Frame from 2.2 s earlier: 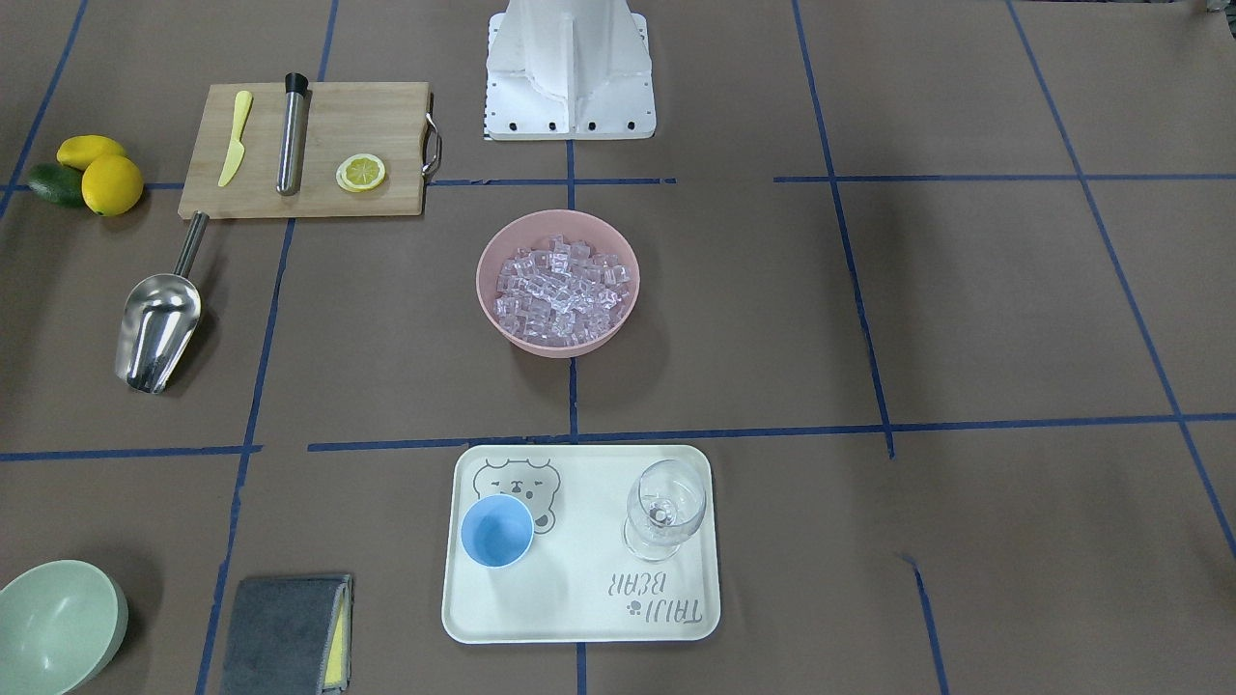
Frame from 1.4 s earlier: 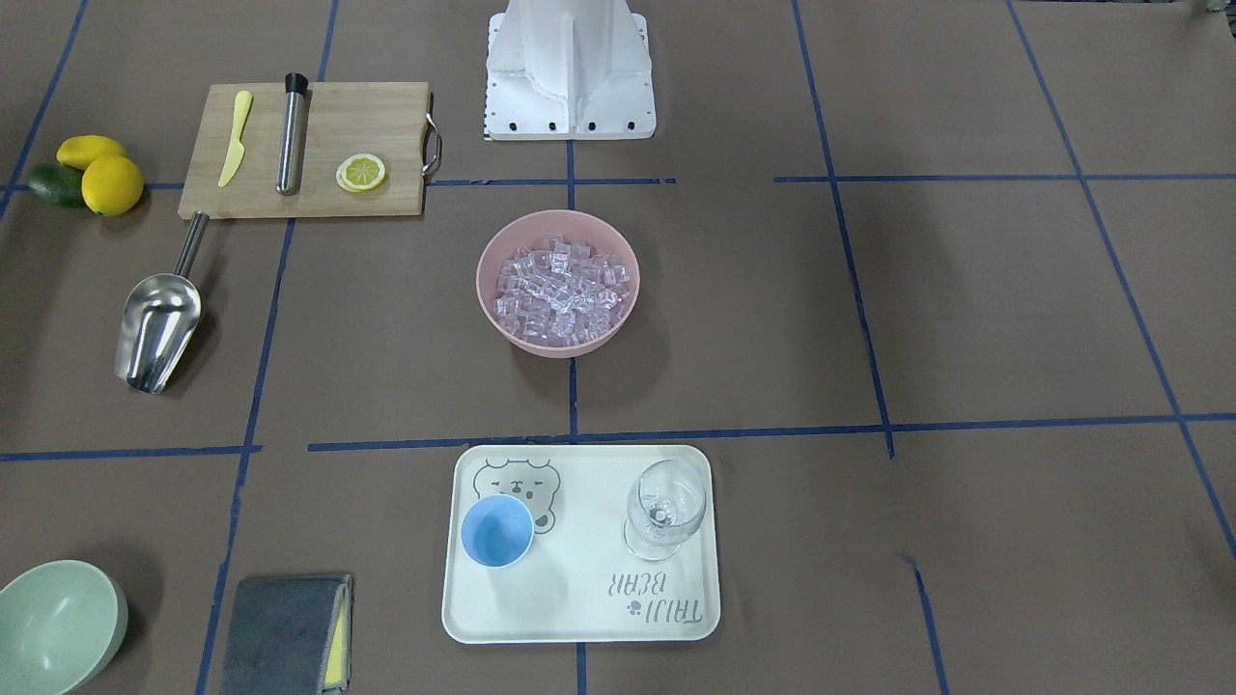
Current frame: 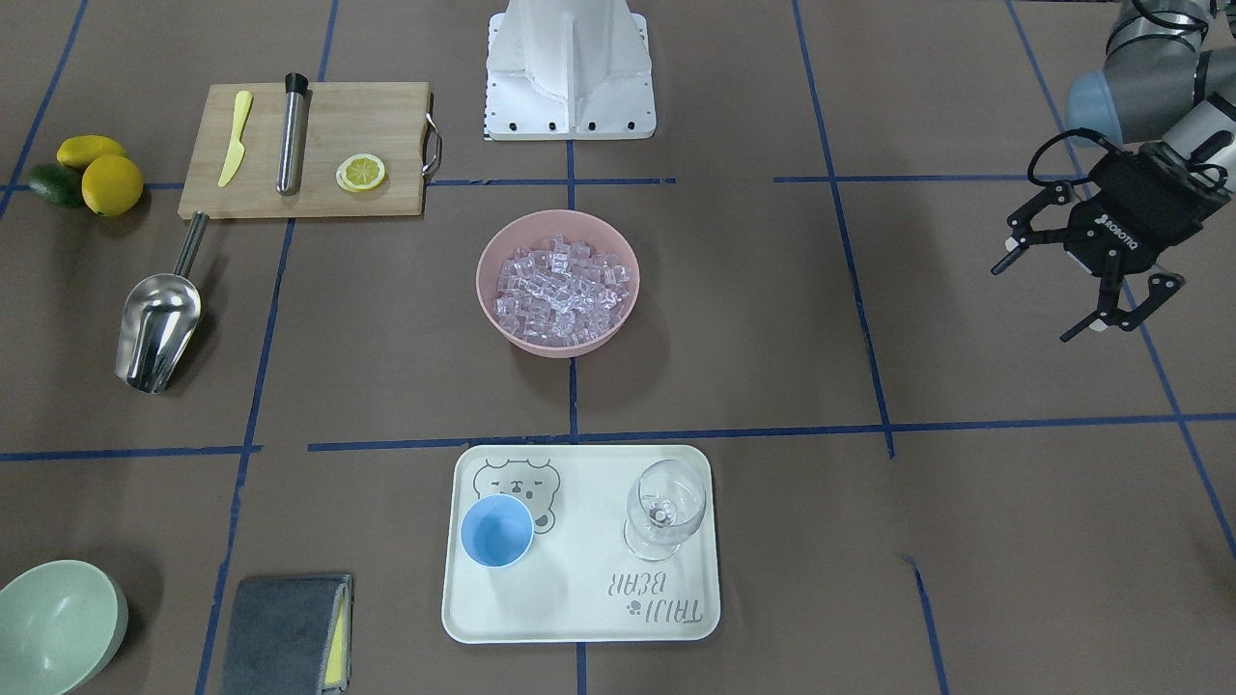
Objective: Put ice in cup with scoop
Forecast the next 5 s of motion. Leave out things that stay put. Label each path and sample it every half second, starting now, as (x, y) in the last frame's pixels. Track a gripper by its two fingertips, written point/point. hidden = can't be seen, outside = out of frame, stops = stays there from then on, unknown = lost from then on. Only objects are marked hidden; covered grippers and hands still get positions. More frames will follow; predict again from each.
metal ice scoop: (160, 320) (160, 320) (160, 320) (160, 320) (160, 320) (160, 319) (158, 323) (154, 333) (160, 338) (192, 333) (226, 327)
robot's left gripper: (1059, 336)/(996, 275) (985, 325)/(937, 263) (962, 323)/(917, 260) (948, 321)/(906, 258) (945, 319)/(904, 256) (944, 318)/(903, 255) (943, 317)/(902, 254) (942, 316)/(901, 252) stops
robot's right gripper: outside (129, 267)/(60, 268) (222, 247)/(155, 242) (225, 253)/(161, 247) (221, 254)/(176, 250) (209, 251)/(194, 250) (208, 252)/(193, 251) (215, 261)/(199, 262) (206, 270)/(190, 273) (207, 271)/(190, 277) (202, 252)/(182, 259)

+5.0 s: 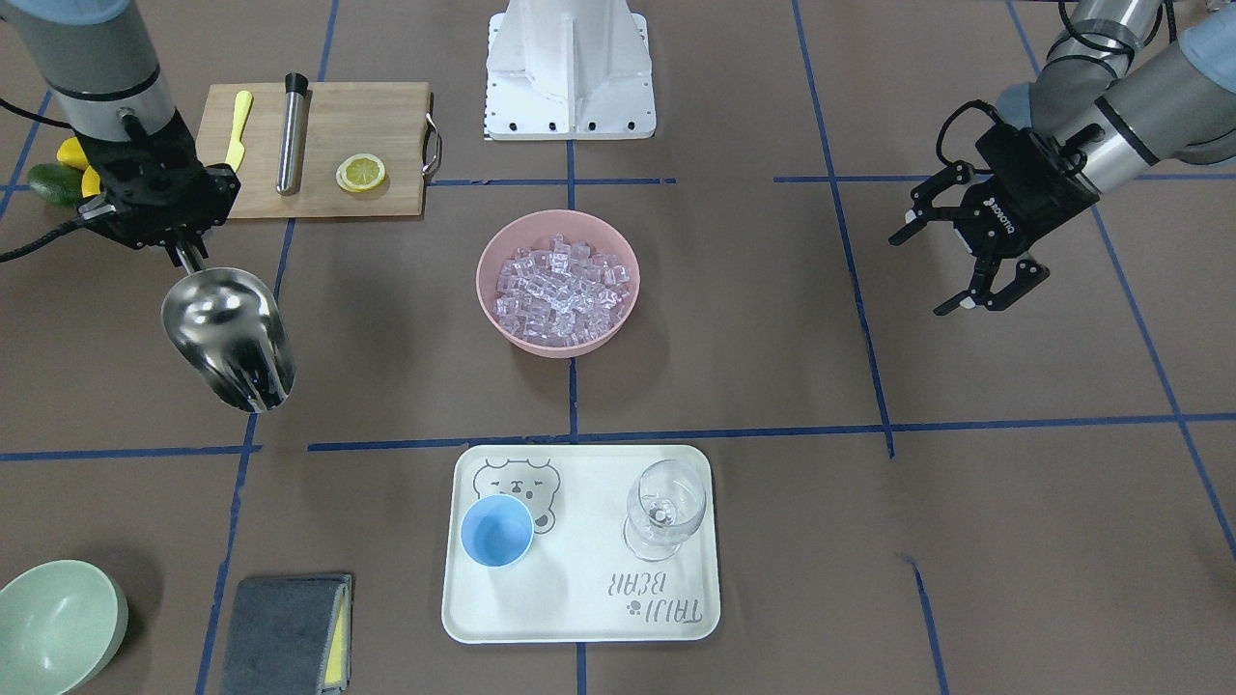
metal ice scoop: (222, 328) (269, 315) (316, 302) (348, 284) (366, 263) (384, 255) (401, 248) (410, 247) (421, 249) (433, 251) (444, 253)
robot's left gripper: (936, 310)/(894, 246) (935, 310)/(894, 246) (932, 309)/(892, 245) (854, 302)/(826, 237) (741, 306)/(722, 245) (683, 302)/(670, 243) (654, 313)/(643, 255) (650, 327)/(636, 270) (645, 325)/(632, 268) (641, 322)/(628, 265) (636, 317)/(625, 260)
robot's right gripper: (201, 255)/(181, 262) (229, 235)/(209, 242) (254, 237)/(238, 246) (272, 241)/(259, 251) (268, 223)/(258, 236) (282, 221)/(273, 234) (301, 224)/(295, 238) (305, 221)/(299, 234) (330, 218)/(326, 232) (346, 214)/(342, 229) (347, 219)/(344, 235)

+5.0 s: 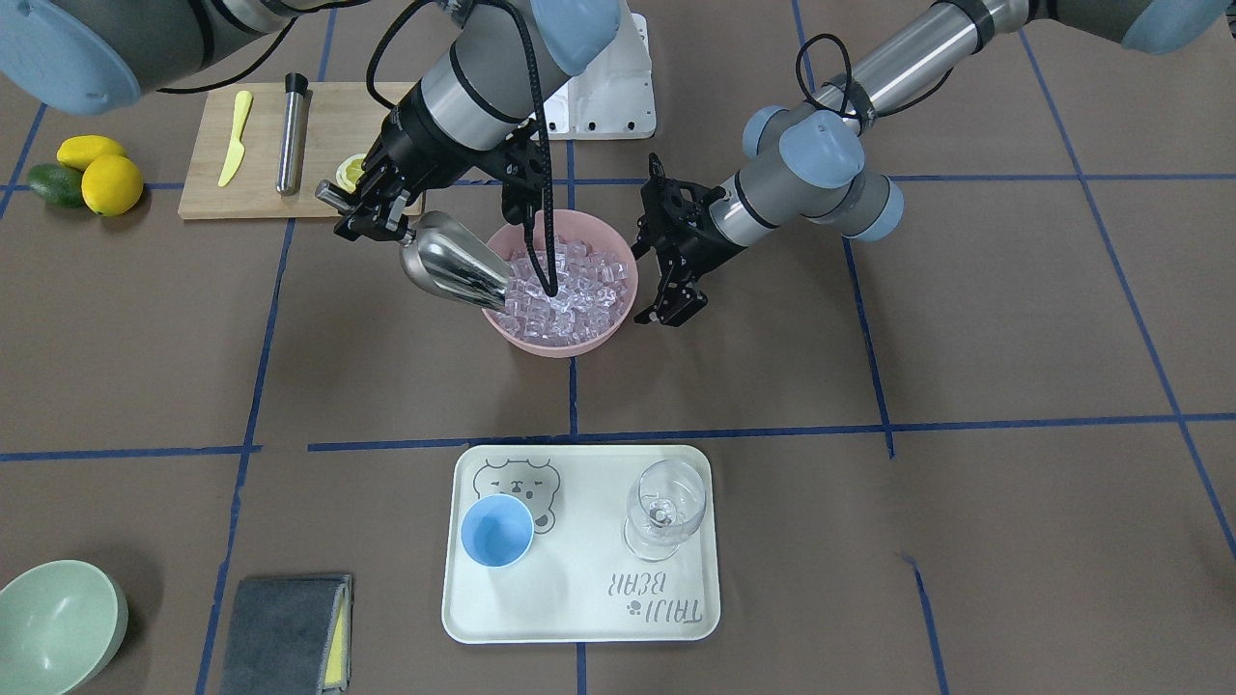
metal ice scoop: (444, 253) (444, 249) (444, 245) (451, 245) (464, 249) (476, 254) (486, 262) (496, 272) (501, 280) (501, 286) (502, 292)
robot's right gripper: (347, 219)/(344, 235) (345, 222)/(342, 237) (345, 211)/(344, 226) (371, 207)/(372, 222) (386, 214)/(388, 229) (397, 218)/(399, 233) (407, 226)/(409, 241) (417, 240)/(419, 255) (427, 262)/(429, 276) (421, 282)/(423, 296) (410, 296)/(412, 309)

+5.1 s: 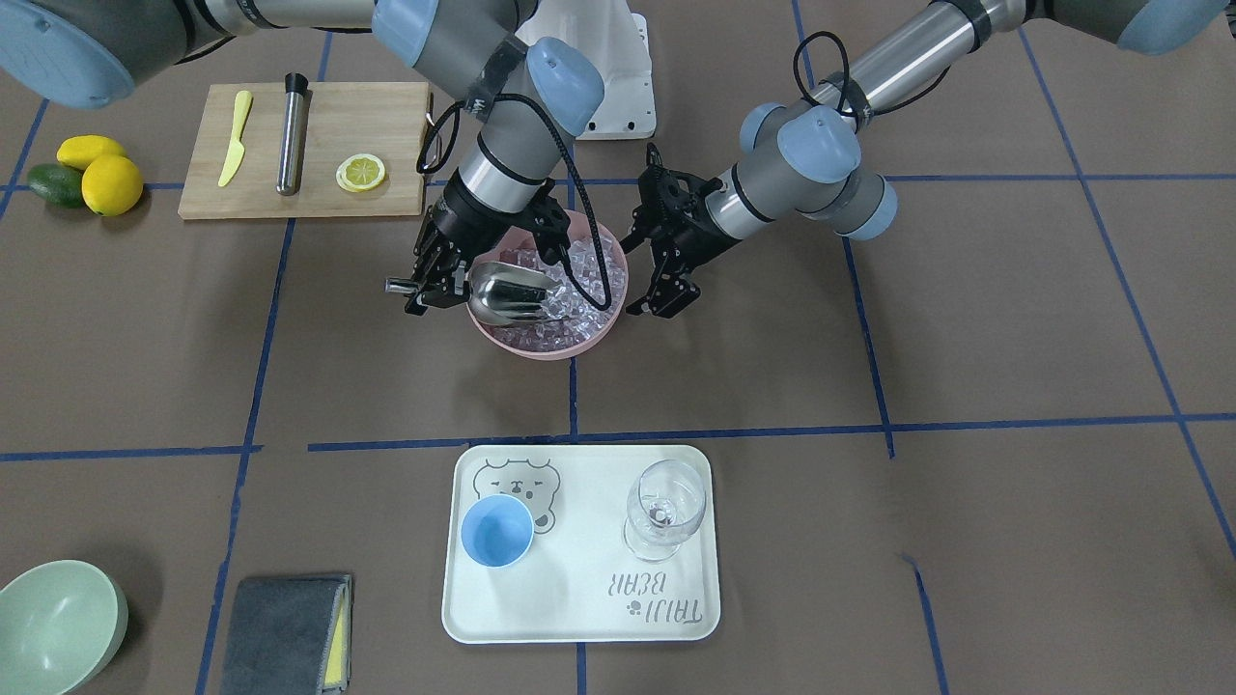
metal ice scoop: (502, 293) (501, 297) (500, 300) (503, 301) (506, 301) (509, 301) (512, 300) (506, 305) (495, 313) (465, 334) (427, 360)
clear ice cubes: (541, 297) (535, 299) (530, 301) (528, 302) (526, 303) (524, 305) (526, 304) (518, 308) (504, 316) (475, 340) (440, 369)
robot's left gripper: (629, 309)/(619, 253) (629, 309)/(619, 252) (629, 308)/(619, 251) (629, 308)/(619, 251) (630, 309)/(620, 252) (630, 309)/(620, 252) (630, 309)/(620, 252) (631, 309)/(620, 252) (636, 311)/(625, 254) (680, 312)/(665, 255) (801, 354)/(765, 297)
robot's right gripper: (410, 298)/(412, 311) (415, 303)/(416, 316) (413, 309)/(414, 322) (417, 319)/(417, 332) (420, 322)/(420, 335) (419, 322)/(419, 336) (423, 322)/(423, 336) (426, 322)/(426, 335) (411, 328)/(410, 343) (384, 340)/(381, 356) (350, 354)/(343, 371)

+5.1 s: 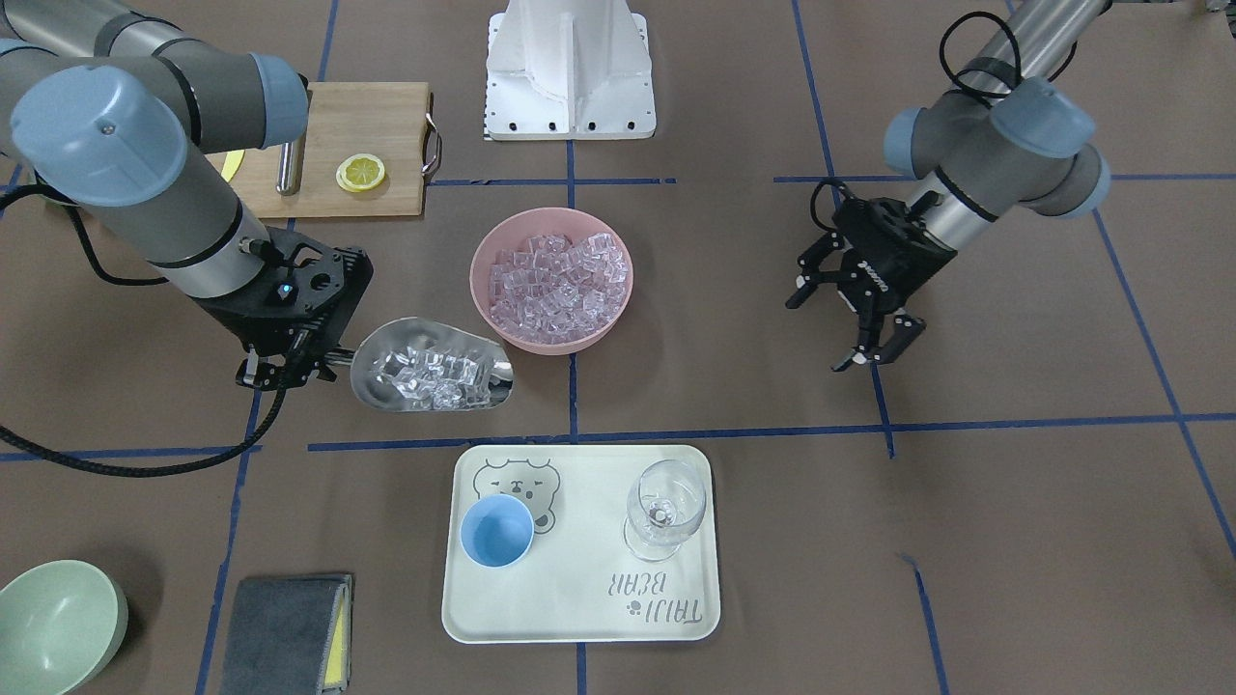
metal ice scoop: (419, 365) (402, 390) (385, 415) (388, 432) (410, 443) (417, 453) (412, 461) (408, 470) (397, 475) (379, 474) (354, 469)
clear ice cubes: (433, 375) (416, 400) (400, 426) (402, 443) (421, 453) (430, 462) (431, 471) (432, 479) (434, 489) (449, 503) (482, 522)
robot's left gripper: (834, 366)/(792, 309) (960, 401)/(896, 348) (1072, 420)/(992, 372) (1117, 410)/(1034, 364) (1135, 404)/(1052, 361) (1140, 400)/(1057, 360) stops
robot's right gripper: (341, 357)/(332, 374) (301, 356)/(289, 372) (295, 358)/(281, 374) (305, 386)/(291, 402) (330, 390)/(317, 405) (340, 385)/(326, 400) (331, 393)/(318, 408) (305, 389)/(292, 405) (287, 397)/(274, 415) (272, 402)/(259, 420) (245, 399)/(233, 418)

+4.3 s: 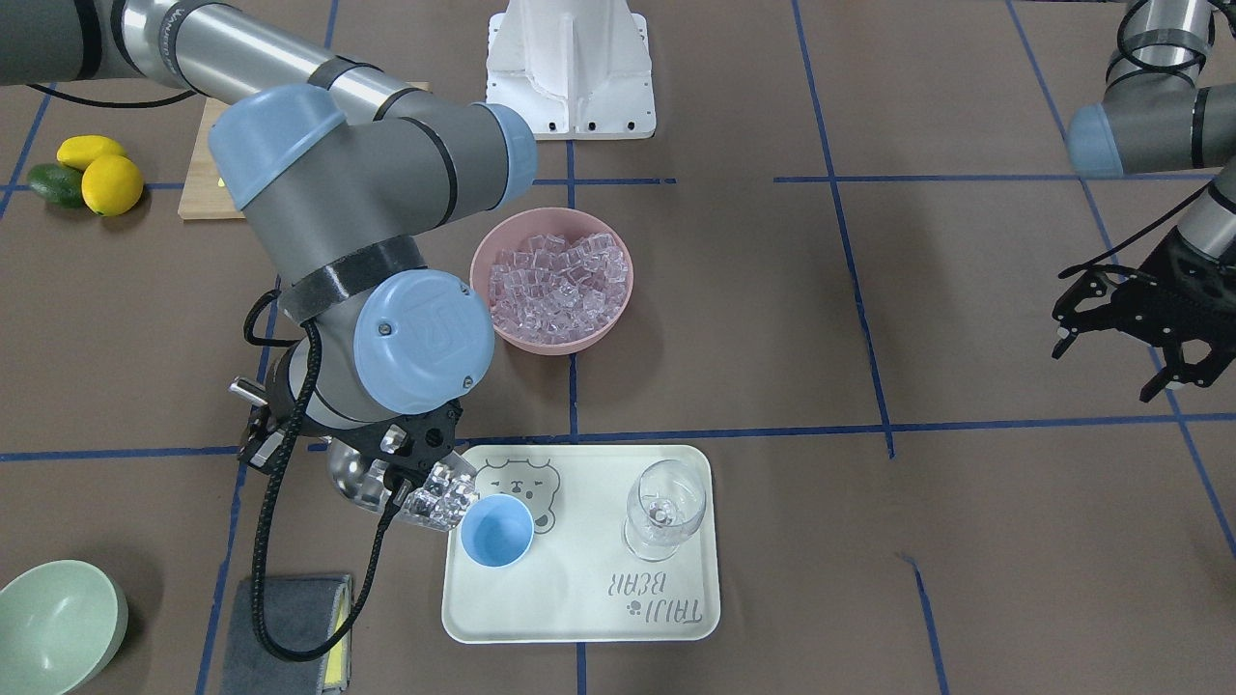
metal ice scoop: (390, 477) (366, 472) (341, 466) (299, 463) (252, 460) (160, 472) (62, 487) (29, 462) (29, 415) (29, 369) (70, 347)
clear ice cubes: (435, 494) (467, 513) (499, 533) stops
robot's left gripper: (1140, 395)/(1059, 356) (1140, 394)/(1060, 355) (1134, 391)/(1055, 350) (1133, 390)/(1054, 349) (1133, 390)/(1053, 349) (1131, 388)/(1051, 346) (1128, 382)/(1046, 338) (1140, 379)/(1056, 336) (1169, 367)/(1084, 334) (1234, 346)/(1143, 323) outside/(1186, 328)
robot's right gripper: (278, 400)/(265, 417) (260, 401)/(248, 419) (222, 400)/(210, 420) (193, 399)/(182, 420) (131, 394)/(117, 414) (36, 386)/(15, 403) outside outside (11, 251)/outside (43, 252)/(24, 256) (100, 266)/(83, 269)

